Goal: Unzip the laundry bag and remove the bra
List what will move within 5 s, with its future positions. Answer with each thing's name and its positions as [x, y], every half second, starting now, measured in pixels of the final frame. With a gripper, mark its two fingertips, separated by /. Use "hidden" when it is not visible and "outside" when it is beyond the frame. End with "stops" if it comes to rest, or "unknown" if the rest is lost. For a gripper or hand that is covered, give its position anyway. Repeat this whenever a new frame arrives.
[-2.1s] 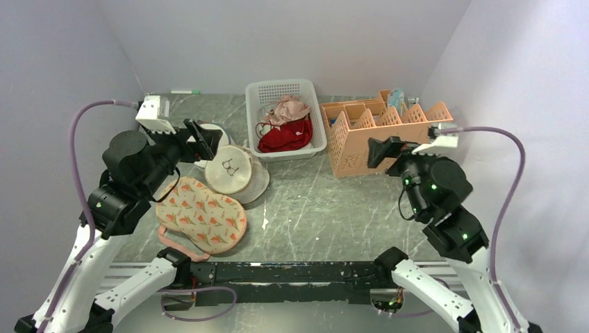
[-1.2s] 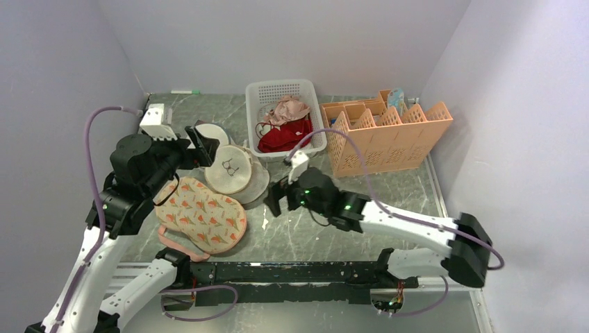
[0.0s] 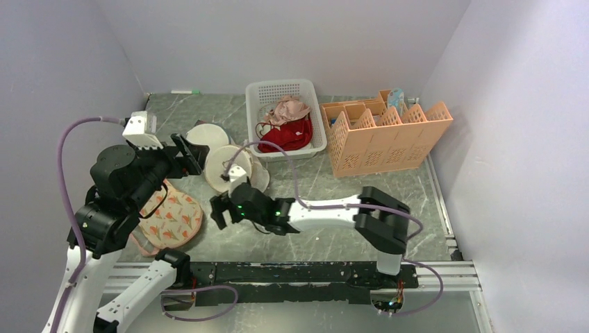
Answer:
white mesh laundry bag: [237, 174] [237, 174] [237, 174] [239, 175] [241, 176] [247, 179] [253, 182] stops
robot's left gripper: [181, 146]/[208, 146] [223, 158]/[242, 156] [244, 152]/[265, 155] [242, 155]/[262, 156] [243, 159]/[247, 160] [244, 159]/[244, 159] [251, 170]/[251, 170] stops
robot's right gripper: [211, 214]/[233, 200] [280, 190]/[304, 181] [296, 182]/[319, 176] [298, 183]/[321, 176] [302, 184]/[326, 178] [288, 178]/[304, 171] [266, 165]/[274, 160] [267, 179]/[272, 166] [261, 171]/[264, 159] [259, 163]/[261, 156] [260, 158]/[260, 157]

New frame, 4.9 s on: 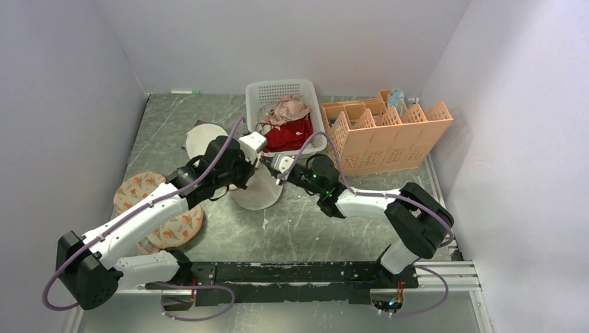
white mesh laundry bag: [254, 182] [256, 184] [259, 188] [259, 190] [260, 191] [262, 195] [261, 196] stops
robot's left gripper: [254, 172]/[254, 172] [254, 171]/[254, 171] [256, 170]/[264, 177] [260, 168]/[272, 178] [265, 174]/[265, 174] [262, 172]/[262, 172] [259, 171]/[264, 174] [257, 171]/[264, 176] [258, 170]/[258, 170] [255, 167]/[264, 175] [259, 170]/[262, 173]
robot's right gripper: [259, 159]/[260, 157] [268, 155]/[268, 154] [277, 156]/[278, 156] [274, 162]/[274, 162] [272, 166]/[272, 166] [283, 159]/[283, 159] [282, 164]/[282, 164] [265, 173]/[265, 173] [279, 161]/[279, 161] [279, 163]/[279, 163] [265, 169]/[265, 168]

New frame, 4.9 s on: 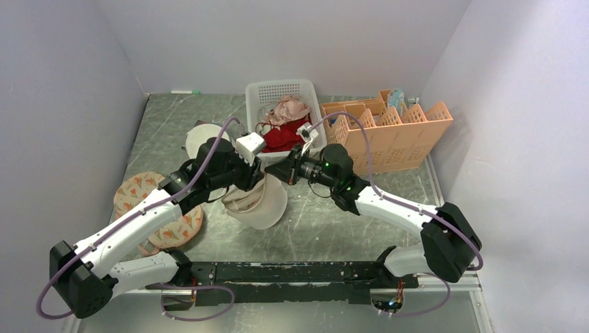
white mesh laundry bag: [256, 198] [266, 196] [263, 198] [267, 195] [270, 192] [261, 194] [258, 192] [258, 189] [264, 185] [260, 196] [260, 203]
robot's left gripper: [257, 169]/[264, 175] [258, 167]/[258, 167] [253, 164]/[264, 173] [262, 174]/[263, 174] [259, 163]/[259, 163] [261, 159]/[261, 159] [256, 153]/[256, 153] [257, 144]/[257, 144] [248, 138]/[248, 138] [235, 168]/[235, 168] [212, 173]/[232, 169]
robot's right gripper: [265, 169]/[266, 168] [284, 163]/[284, 163] [276, 168]/[276, 168] [267, 169]/[268, 168] [276, 167]/[277, 166] [267, 170]/[267, 169] [280, 182]/[290, 176] [279, 205]/[295, 194] [305, 193]/[306, 193] [305, 189]/[306, 189] [300, 189]/[300, 188]

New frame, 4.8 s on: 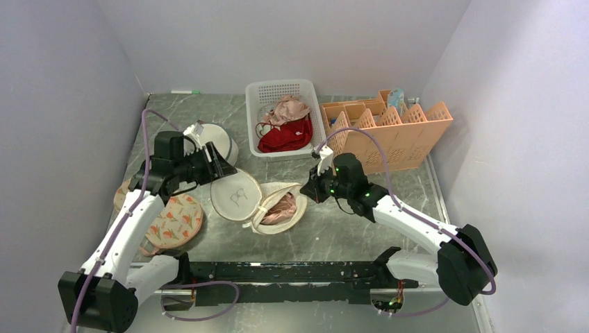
white mesh laundry bag: [259, 202] [264, 204] [264, 204] [270, 200] stops
pink satin bra: [278, 208] [276, 206] [276, 206] [275, 202] [277, 201] [274, 202] [273, 202] [274, 201] [275, 201] [272, 201] [275, 194]
robot's left gripper: [224, 175]/[236, 170] [225, 175]/[245, 176] [255, 197]/[272, 205] [261, 182]/[261, 182] [263, 179]/[263, 179] [261, 178]/[261, 178] [261, 179]/[261, 179] [261, 179]/[261, 179] [264, 181]/[264, 181] [260, 177]/[260, 177] [257, 176]/[257, 176]
robot's right gripper: [301, 190]/[301, 190] [297, 186]/[298, 186] [298, 186]/[298, 185] [297, 186]/[297, 186] [293, 182]/[306, 173] [277, 189]/[286, 179] [271, 204]/[278, 198] [272, 195]/[281, 192] [270, 192]/[275, 192] [262, 189]/[263, 188] [266, 168]/[266, 167]

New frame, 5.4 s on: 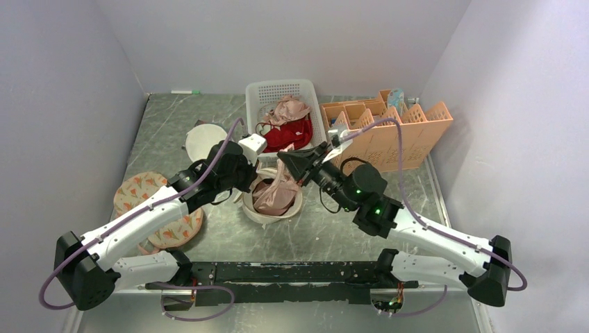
white mesh laundry bag: [270, 195] [265, 194] [258, 195] [254, 196] [252, 197] [251, 196] [250, 195] stops
pink satin bra: [278, 187] [284, 179] [299, 167] [302, 180] [302, 128] [289, 124] stops
mauve padded bra: [272, 198] [268, 196] [263, 196] [260, 199] [256, 201] [255, 200] [255, 199] stops
robot's left gripper: [257, 175]/[257, 175] [253, 172]/[253, 172] [249, 170]/[249, 170] [244, 180]/[244, 180] [240, 178]/[240, 178] stops
robot's right gripper: [279, 152]/[280, 151] [283, 133]/[284, 132] [304, 121]/[305, 120] [301, 139]/[302, 139] [302, 73]/[303, 73] [275, 114]/[276, 114] [270, 133]/[274, 132] [281, 137]/[297, 130] [289, 182]/[306, 170] [260, 195]/[274, 181] [256, 210]/[267, 199]

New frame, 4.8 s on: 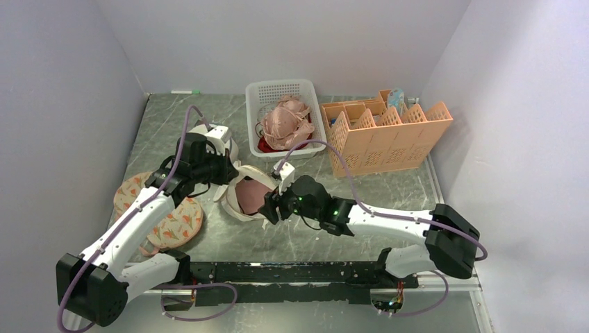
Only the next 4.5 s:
white mesh laundry bag: [248, 192] [247, 190] [249, 190] [252, 193] [255, 196] [258, 197] stops
mauve padded bra: [253, 196] [254, 194] [257, 195] [259, 198] [262, 200] [263, 202] stops
robot's left gripper: [238, 173]/[238, 173] [242, 173]/[242, 173] [243, 173]/[243, 173] [246, 175]/[246, 175] [248, 177]/[248, 177] [253, 181]/[253, 181] stops
robot's right gripper: [258, 209]/[270, 198] [258, 210]/[270, 201] [264, 204]/[275, 197] [256, 196]/[268, 189] [250, 199]/[261, 191] [253, 206]/[263, 197] [248, 214]/[257, 206] [248, 212]/[257, 203] [248, 208]/[249, 207] [260, 192]/[261, 192]

